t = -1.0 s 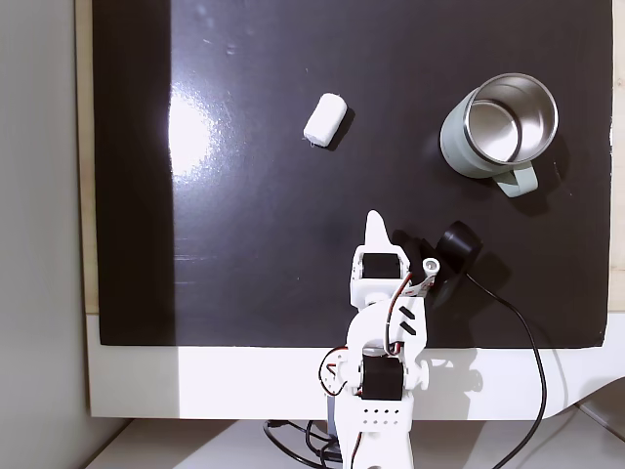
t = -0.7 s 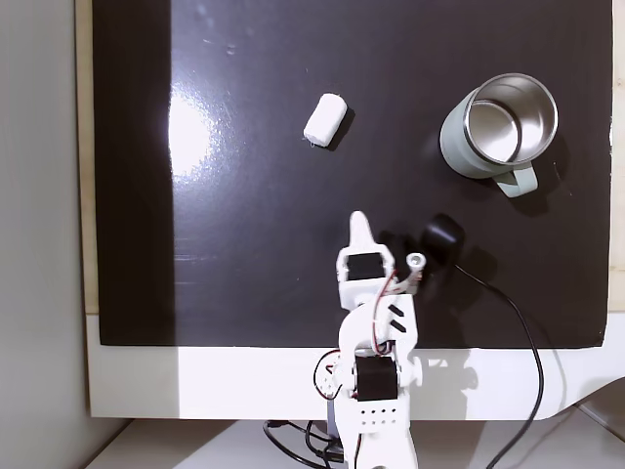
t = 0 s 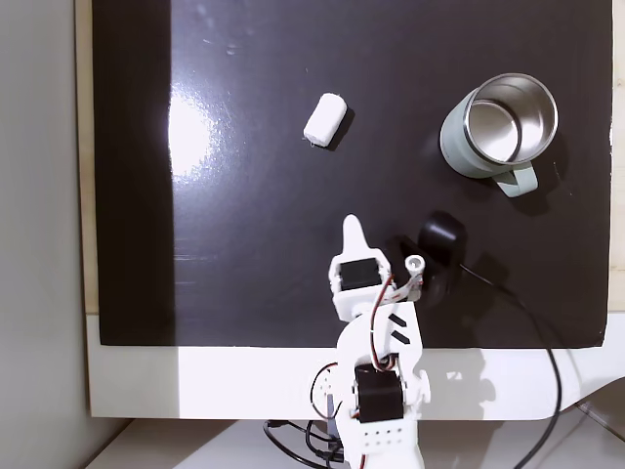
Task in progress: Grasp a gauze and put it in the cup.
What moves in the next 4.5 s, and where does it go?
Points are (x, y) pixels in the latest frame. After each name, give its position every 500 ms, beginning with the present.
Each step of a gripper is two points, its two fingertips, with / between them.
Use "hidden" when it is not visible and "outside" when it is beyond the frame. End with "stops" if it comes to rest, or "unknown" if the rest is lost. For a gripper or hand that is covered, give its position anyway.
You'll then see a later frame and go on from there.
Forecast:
gripper: (356, 215)/(356, 215) (354, 176)/(346, 164) (355, 159)/(315, 128) (367, 138)/(329, 109) (359, 131)/(324, 106) (339, 135)/(307, 115) (340, 133)/(334, 129) (355, 103)/(347, 99) (465, 98)/(458, 91) (536, 121)/(531, 113)

